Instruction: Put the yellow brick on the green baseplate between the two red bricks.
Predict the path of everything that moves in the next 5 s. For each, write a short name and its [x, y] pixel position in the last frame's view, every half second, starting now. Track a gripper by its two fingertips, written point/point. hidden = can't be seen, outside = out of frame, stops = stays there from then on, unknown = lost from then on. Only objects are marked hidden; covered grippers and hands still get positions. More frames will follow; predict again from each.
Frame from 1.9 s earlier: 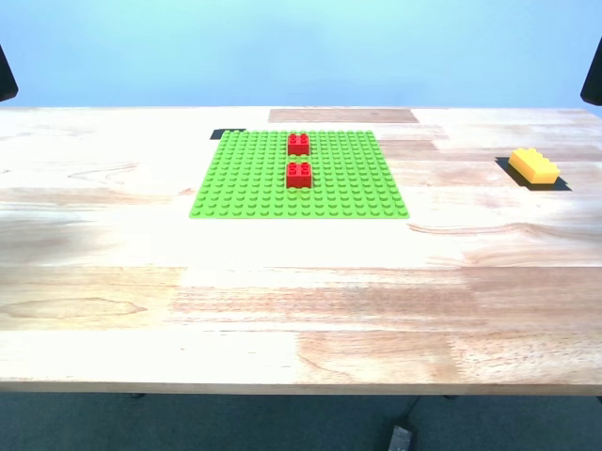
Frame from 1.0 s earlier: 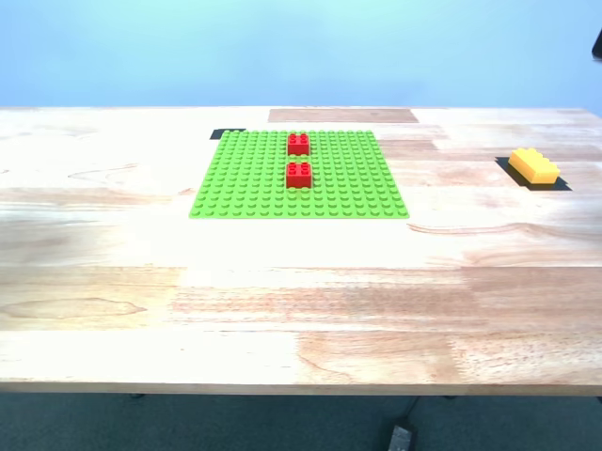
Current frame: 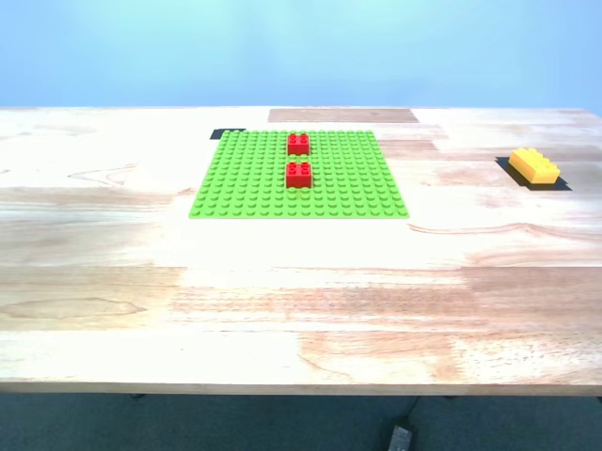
yellow brick: [534, 166] [534, 166] [534, 166] [535, 166] [536, 166] [521, 154] [452, 91] [395, 69] [353, 109] [312, 149] [302, 157]
right gripper: outside outside outside [522, 160]/[554, 157] [519, 166]/[548, 160] [506, 154]/[530, 146] [440, 95]/[459, 85] [385, 75]/[399, 64] [346, 116]/[355, 103] [308, 156]/[311, 143] [298, 165]/[300, 151]

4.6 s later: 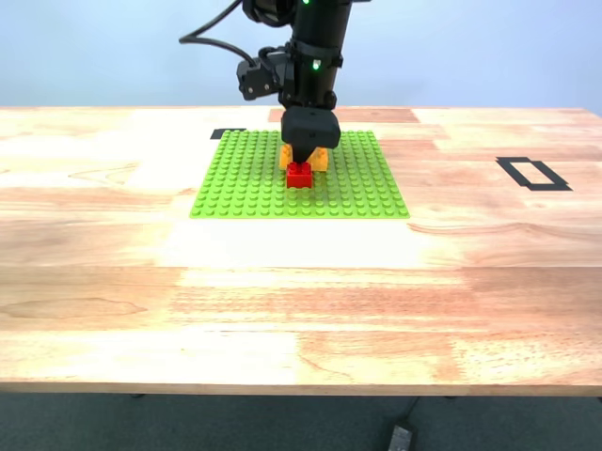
right gripper: [300, 164]/[302, 150] [298, 165]/[300, 151] [296, 165]/[298, 151] [294, 165]/[297, 150] [298, 165]/[300, 148] [298, 141]/[300, 129] [300, 141]/[301, 135] [299, 146]/[300, 140] [298, 150]/[299, 145] [297, 138]/[298, 133] [296, 113]/[297, 108]

